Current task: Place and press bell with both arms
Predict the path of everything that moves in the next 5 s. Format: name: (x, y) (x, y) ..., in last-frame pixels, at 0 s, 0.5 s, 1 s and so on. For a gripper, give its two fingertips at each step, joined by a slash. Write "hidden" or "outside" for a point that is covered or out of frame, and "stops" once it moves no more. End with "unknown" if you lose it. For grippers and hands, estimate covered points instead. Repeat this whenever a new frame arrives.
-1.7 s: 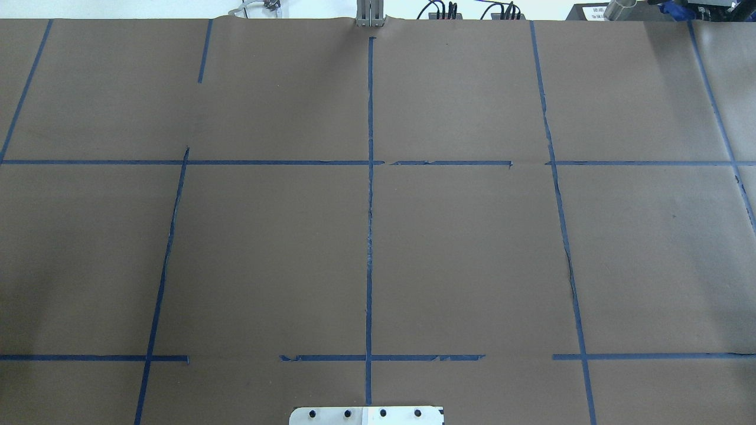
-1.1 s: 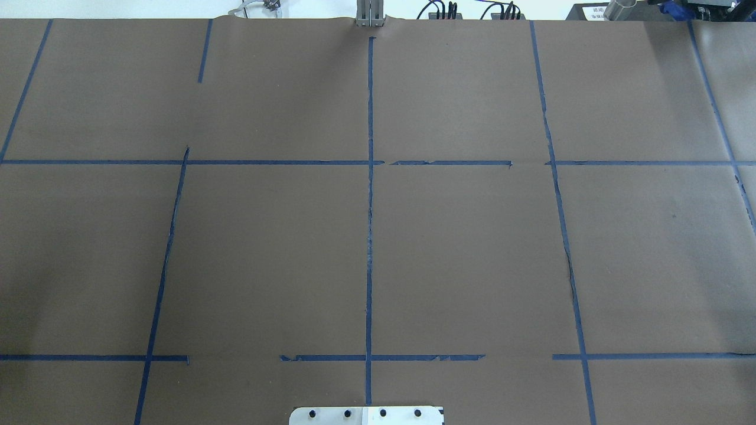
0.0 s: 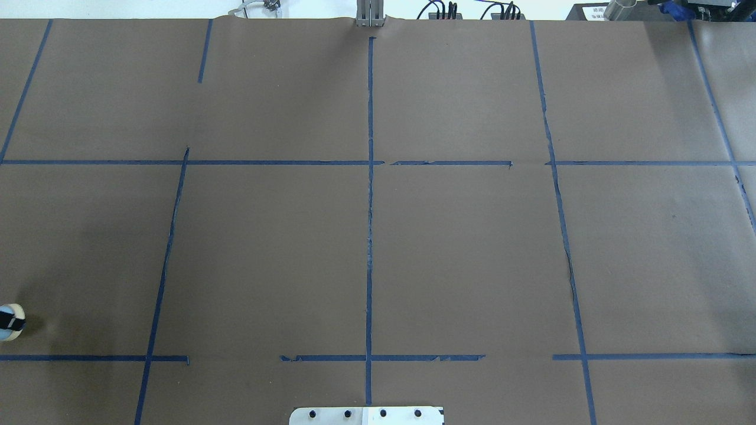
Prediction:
light blue call bell: (7, 322) (131, 245) (257, 181) (348, 173) (366, 185) (372, 191) stops
robot's left gripper: outside/(18, 327) (116, 247)/(142, 249) (244, 180)/(275, 179) (334, 169)/(365, 170) (356, 184)/(385, 185) (358, 191)/(388, 191) (348, 183)/(389, 183) (339, 143)/(383, 140) (281, 119)/(327, 113) (202, 135)/(249, 131) (123, 154)/(172, 149)
robot's right gripper: outside outside outside outside outside outside outside outside (627, 161)/(662, 161) (492, 164)/(532, 172) (389, 186)/(417, 195)

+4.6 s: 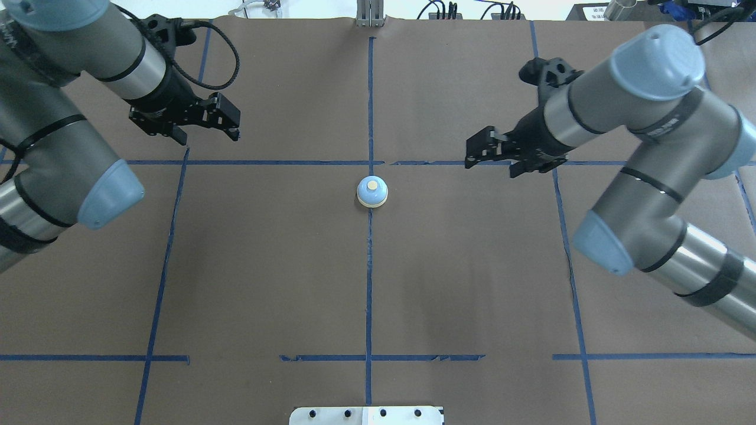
robot's left gripper: (186, 140)/(233, 136) (106, 157)/(156, 153) (84, 165)/(134, 163) (83, 165)/(133, 163) (83, 165)/(133, 164) (82, 165)/(133, 163) (82, 165)/(132, 163) (56, 166)/(106, 171) outside outside outside
robot's right gripper: (464, 167)/(506, 176) (376, 187)/(396, 194) (370, 186)/(370, 186) (369, 186)/(369, 186) (372, 190)/(372, 190) (368, 189)/(368, 189) (410, 169)/(410, 169) (545, 161)/(562, 166) (701, 172)/(747, 172) outside outside

